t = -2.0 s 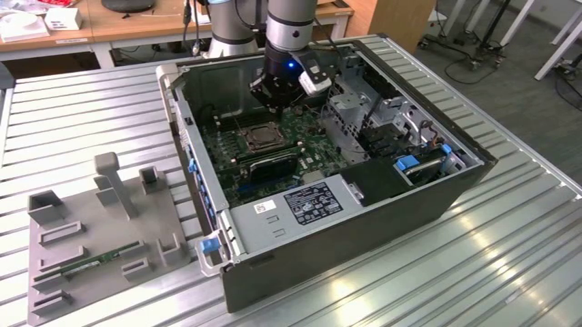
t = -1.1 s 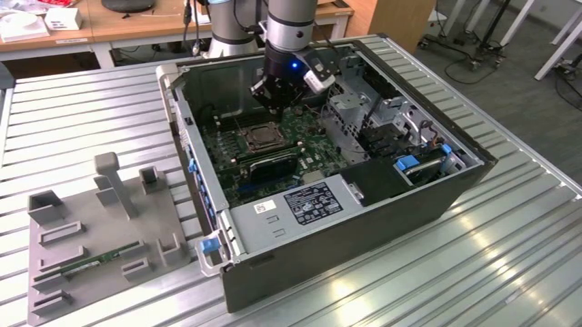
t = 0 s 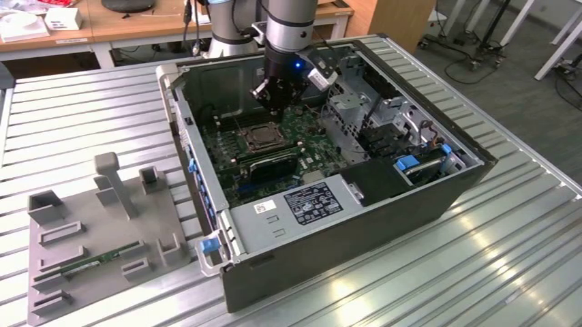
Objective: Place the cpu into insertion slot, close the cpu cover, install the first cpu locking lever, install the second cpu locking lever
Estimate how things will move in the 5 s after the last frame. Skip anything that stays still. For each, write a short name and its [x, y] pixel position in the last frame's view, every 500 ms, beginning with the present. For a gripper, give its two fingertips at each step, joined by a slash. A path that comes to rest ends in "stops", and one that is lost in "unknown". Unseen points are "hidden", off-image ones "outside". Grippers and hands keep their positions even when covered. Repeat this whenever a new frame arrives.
black robot gripper: [277, 122]/[281, 120] [275, 123]/[278, 121] [272, 125]/[276, 123] [270, 126]/[273, 124] [267, 128]/[271, 126] [264, 129]/[268, 128] [261, 131]/[264, 129] [258, 133]/[261, 131] [255, 134]/[258, 133] stops

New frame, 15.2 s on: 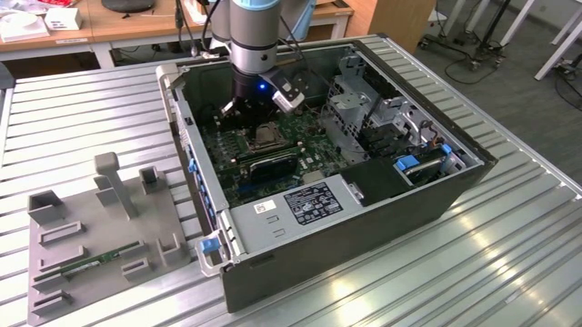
black robot gripper: [251, 141]/[255, 139] [250, 139]/[254, 137] [250, 135]/[254, 134] [250, 131]/[254, 129] [250, 127]/[254, 125] [251, 125]/[254, 124] [252, 124]/[256, 122] [258, 122]/[262, 121] [263, 121]/[266, 119] stops

